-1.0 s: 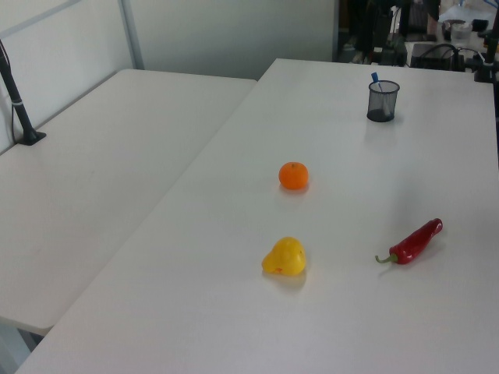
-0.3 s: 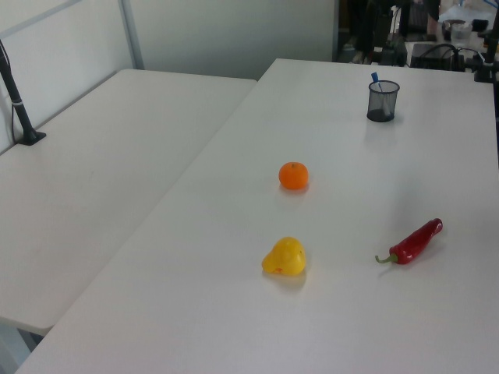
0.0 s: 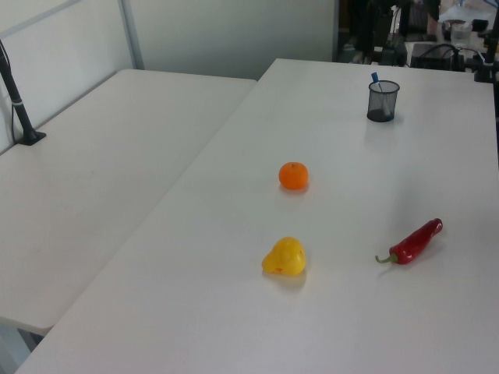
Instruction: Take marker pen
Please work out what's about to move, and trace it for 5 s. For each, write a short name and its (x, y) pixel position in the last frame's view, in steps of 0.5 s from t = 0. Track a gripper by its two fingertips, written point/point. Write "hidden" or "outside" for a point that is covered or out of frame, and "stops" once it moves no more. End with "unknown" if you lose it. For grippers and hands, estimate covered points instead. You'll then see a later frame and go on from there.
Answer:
blue-capped white marker: (381, 95) (381, 95) (381, 95) (381, 95) (381, 95) (381, 95) (381, 95) (382, 96) (384, 95) (386, 93) (386, 78)
gripper: (377, 48)/(375, 61) (379, 46)/(376, 60) (382, 41)/(375, 54) (385, 26)/(373, 39) (391, 29)/(373, 41) (381, 49)/(366, 58) (377, 63)/(364, 72) (378, 71)/(367, 79) (375, 74)/(372, 76) (375, 74)/(372, 76) (375, 57)/(372, 60)

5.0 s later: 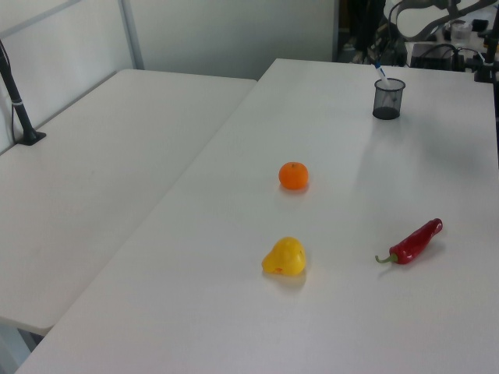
blue-capped white marker: (386, 80) (386, 45) (385, 61) (393, 110) (394, 160) (393, 187) (382, 203) stops
gripper: (375, 59)/(372, 62) (379, 17)/(375, 19) (370, 38)/(367, 40) (372, 89)/(370, 92) (365, 144)/(364, 148) (362, 178)/(362, 181) (352, 198)/(351, 202) (351, 194)/(350, 206) (353, 170)/(348, 188) (385, 104)/(377, 120) (404, 70)/(395, 86)

